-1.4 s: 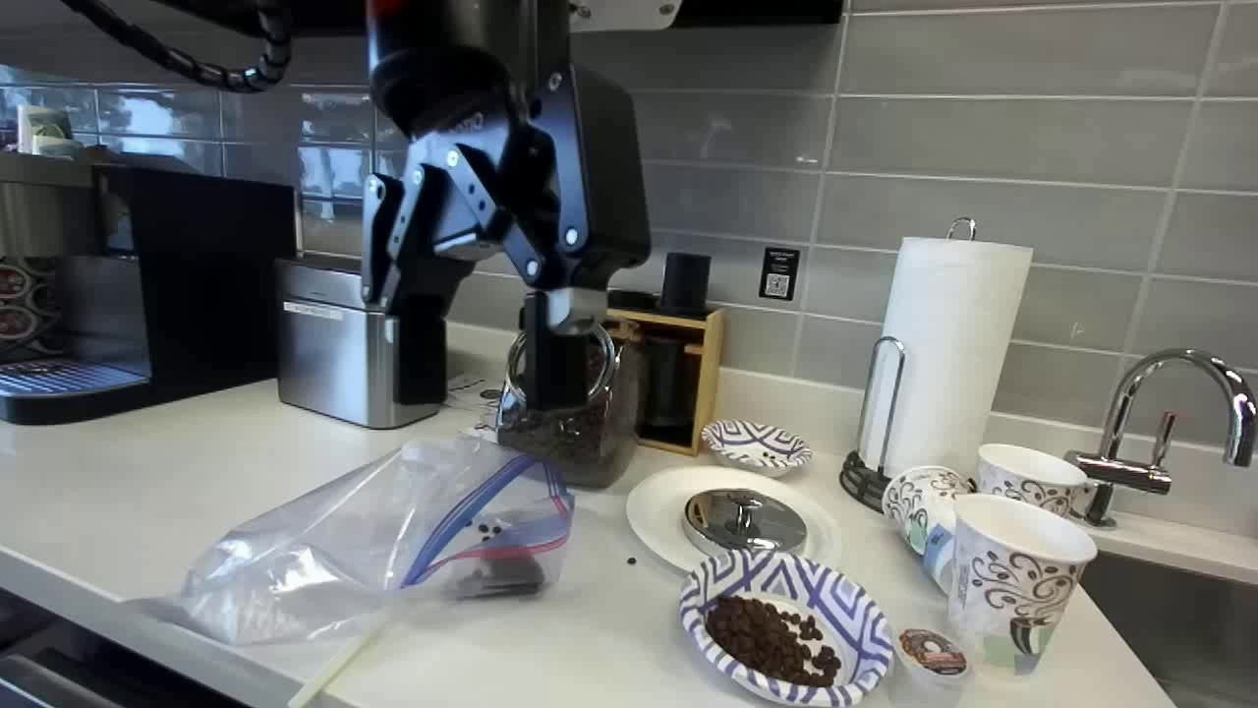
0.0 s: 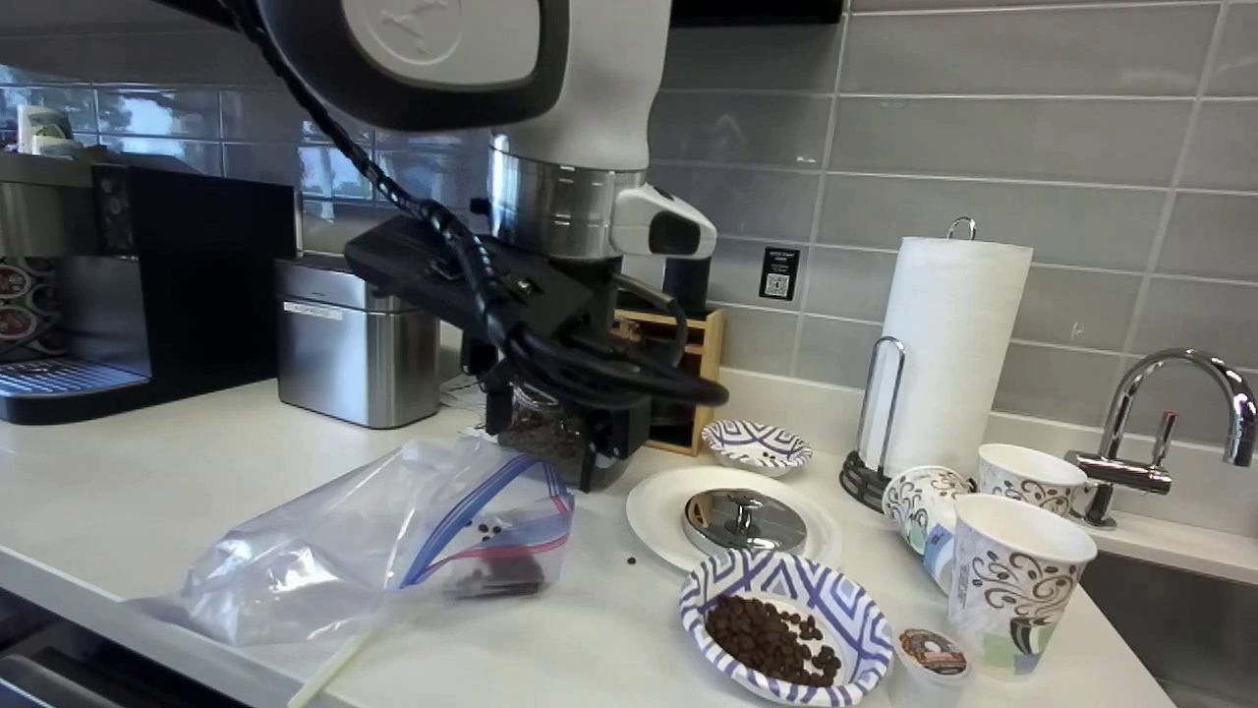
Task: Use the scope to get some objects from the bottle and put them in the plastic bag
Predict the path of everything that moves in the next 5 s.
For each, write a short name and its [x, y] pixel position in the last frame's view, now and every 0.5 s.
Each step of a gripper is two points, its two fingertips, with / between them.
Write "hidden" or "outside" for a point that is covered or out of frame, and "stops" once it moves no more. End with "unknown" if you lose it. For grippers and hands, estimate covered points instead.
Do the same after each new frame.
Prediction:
gripper: [587, 482]/[501, 430] [577, 498]/[532, 471] [537, 484]/[537, 483] [537, 508]/[508, 488] [568, 521]/[494, 472] [564, 525]/[482, 474] [585, 519]/[501, 470] [611, 505]/[526, 455] [602, 475]/[521, 417] [582, 442]/[514, 372] [573, 438]/[522, 367]

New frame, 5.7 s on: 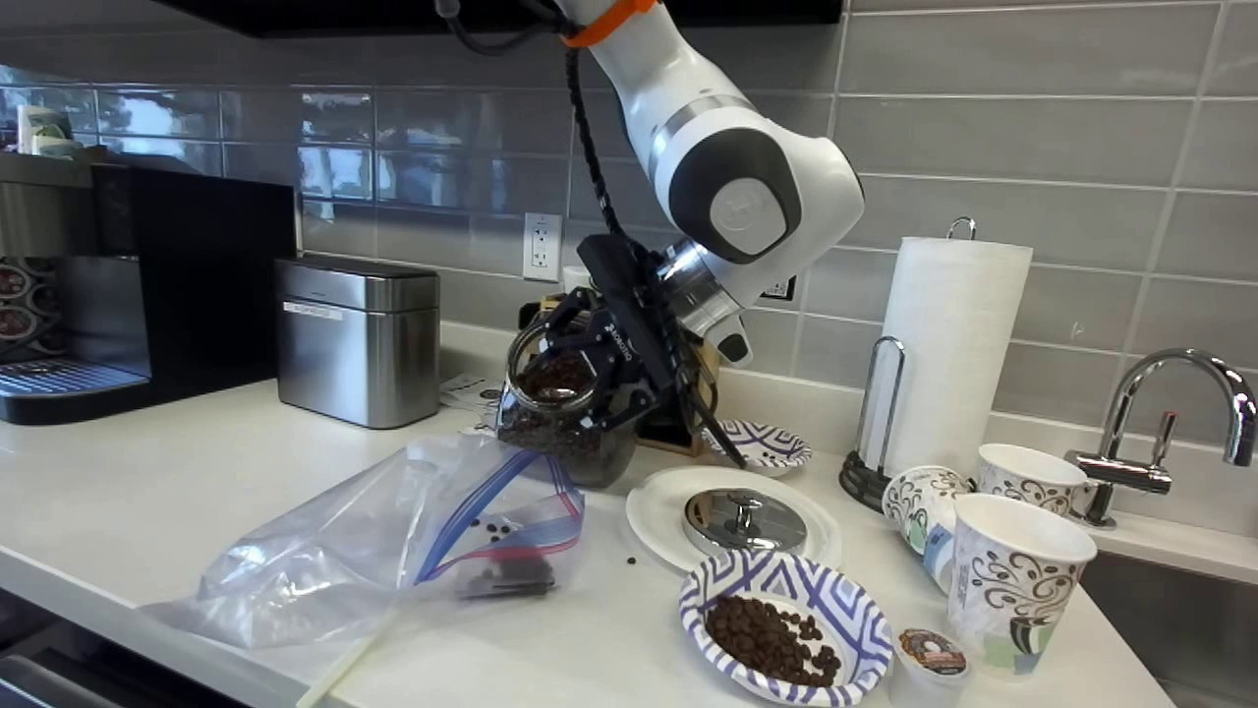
gripper: [563, 427]/[532, 370] [545, 419]/[535, 399] [543, 424]/[525, 380] [525, 414]/[510, 377] [520, 397]/[519, 394] [527, 399]/[525, 396] [540, 398]/[538, 396] [528, 397]/[526, 395] [528, 396]/[525, 394] [522, 394]/[520, 392] [507, 387]/[506, 385]

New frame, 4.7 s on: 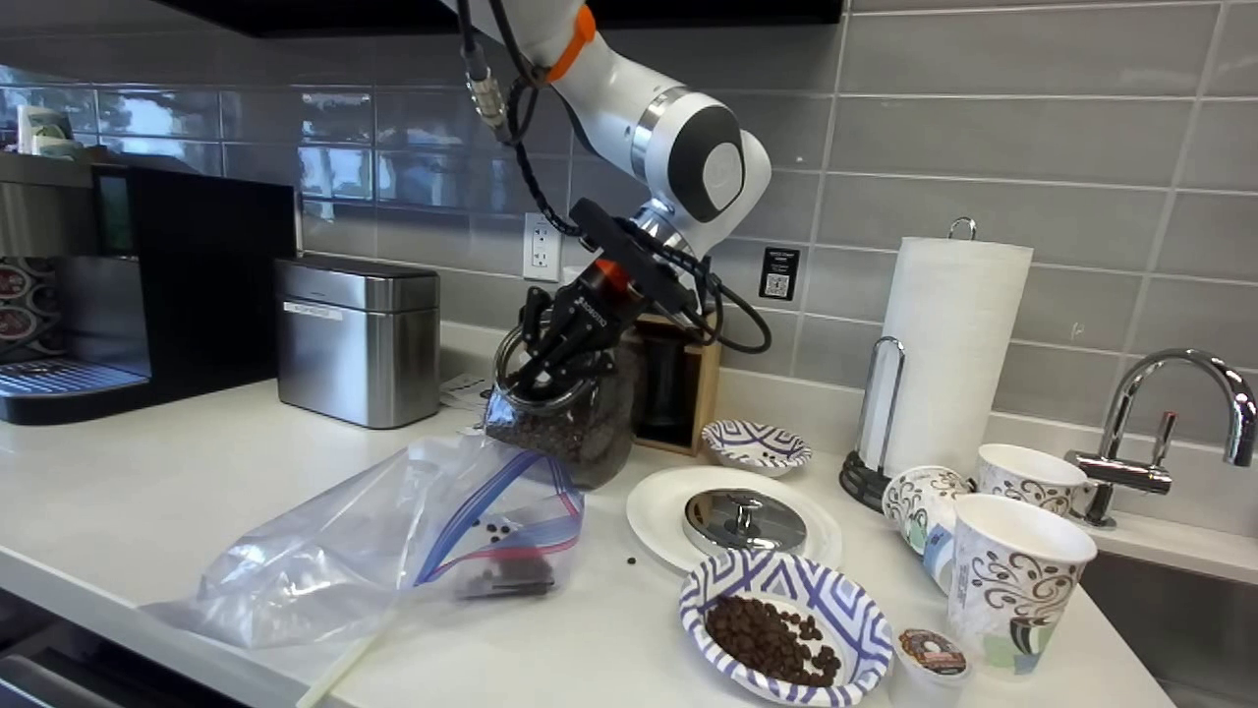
small metal scoop: [544, 387] [541, 384] [539, 382] [539, 378] [542, 375] [546, 371] [550, 351] [530, 369] [517, 396] [527, 427] [552, 449]
gripper: [515, 391]/[513, 388] [507, 387]/[505, 385] [504, 388]/[503, 385] [505, 383]/[503, 381] [519, 379]/[518, 377] [538, 376]/[536, 373] [527, 355]/[525, 352] [503, 381]/[501, 378] [476, 410]/[474, 406] [502, 452]/[499, 447] [527, 472]/[524, 468]

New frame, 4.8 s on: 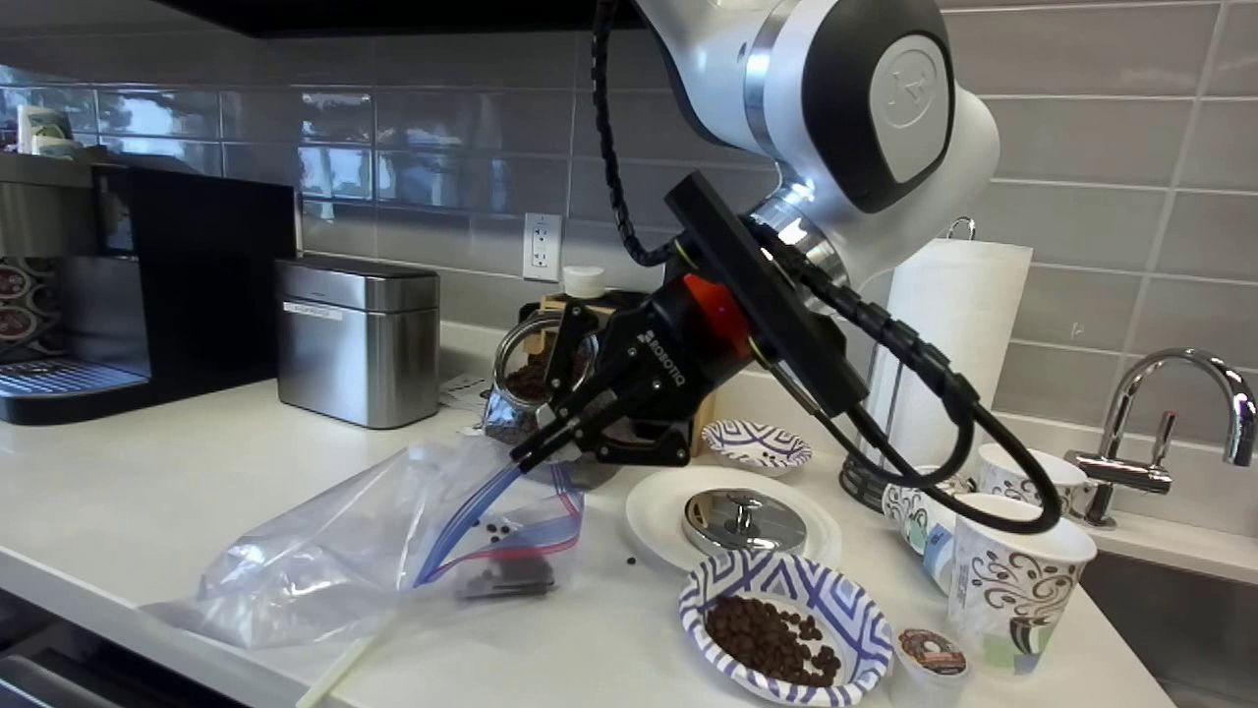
gripper: [520, 465]/[518, 461] [533, 477]/[530, 473] [541, 478]/[538, 475] [543, 478]/[539, 475] [534, 470]/[529, 468] [524, 475]/[519, 474] [533, 469]/[528, 469] [536, 457]/[531, 457] [534, 446]/[530, 447] [533, 441]/[528, 442] [543, 464]/[538, 464]

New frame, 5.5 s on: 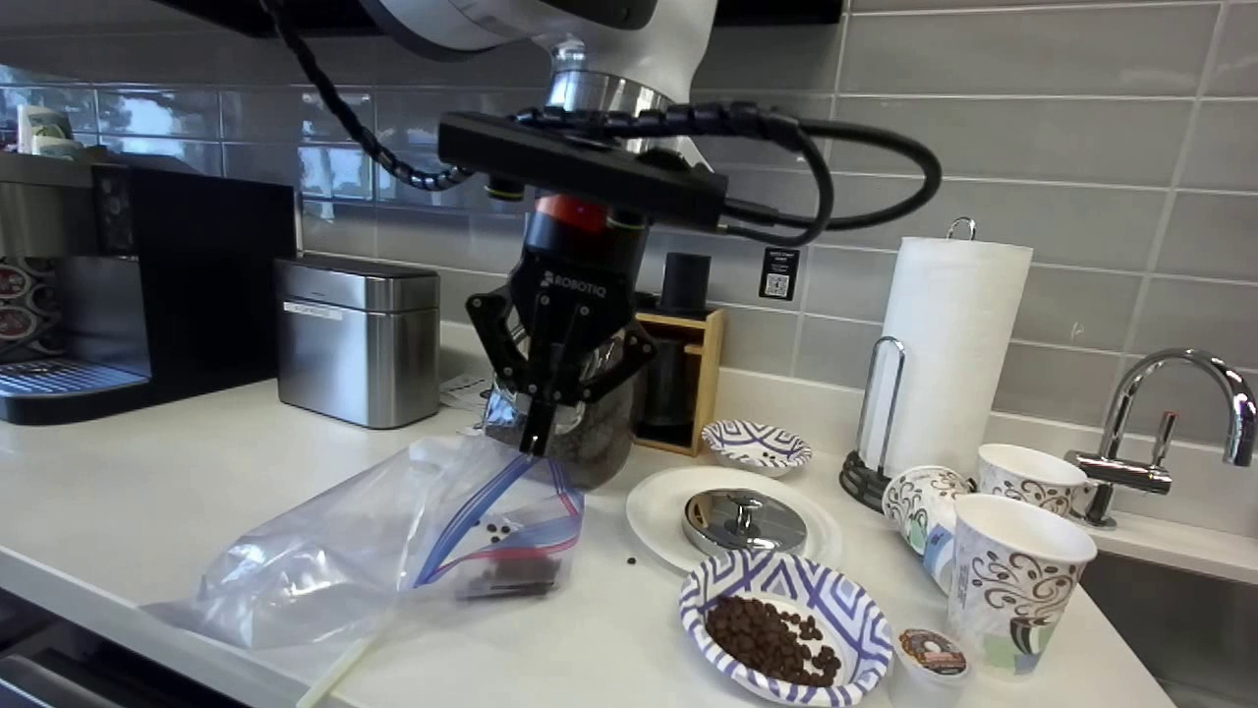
small metal scoop: [544, 421] [511, 395] [524, 376] [527, 365] [527, 366] [532, 379] [537, 388] [540, 389] stops
gripper: [536, 450]/[531, 449] [505, 422]/[501, 420] [510, 393]/[507, 391] [510, 380]/[507, 378] [502, 377]/[500, 374] [510, 385]/[508, 383] [513, 392]/[511, 390] [514, 392]/[513, 390] [529, 408]/[505, 376] [531, 405]/[486, 340] [501, 395]/[455, 322]

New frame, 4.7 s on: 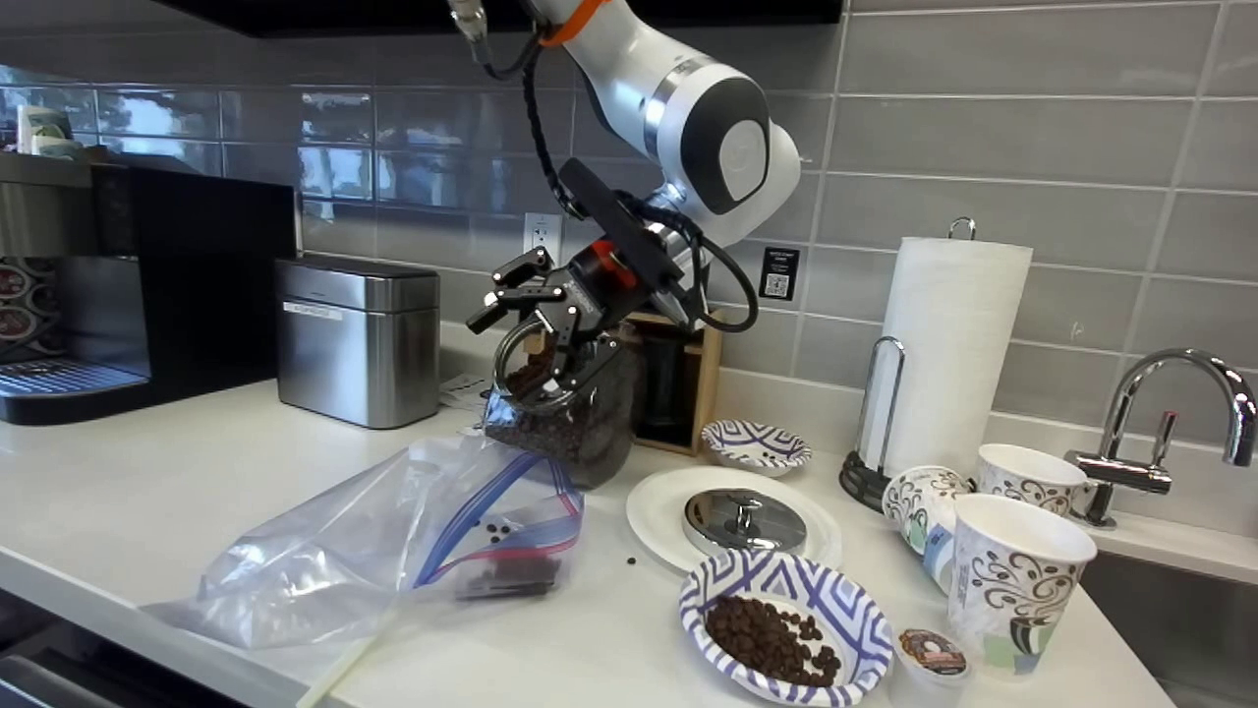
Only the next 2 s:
gripper: [516, 399]/[472, 331] [498, 403]/[449, 328] [506, 435]/[442, 363] [524, 413]/[447, 351] [536, 368]/[445, 313]

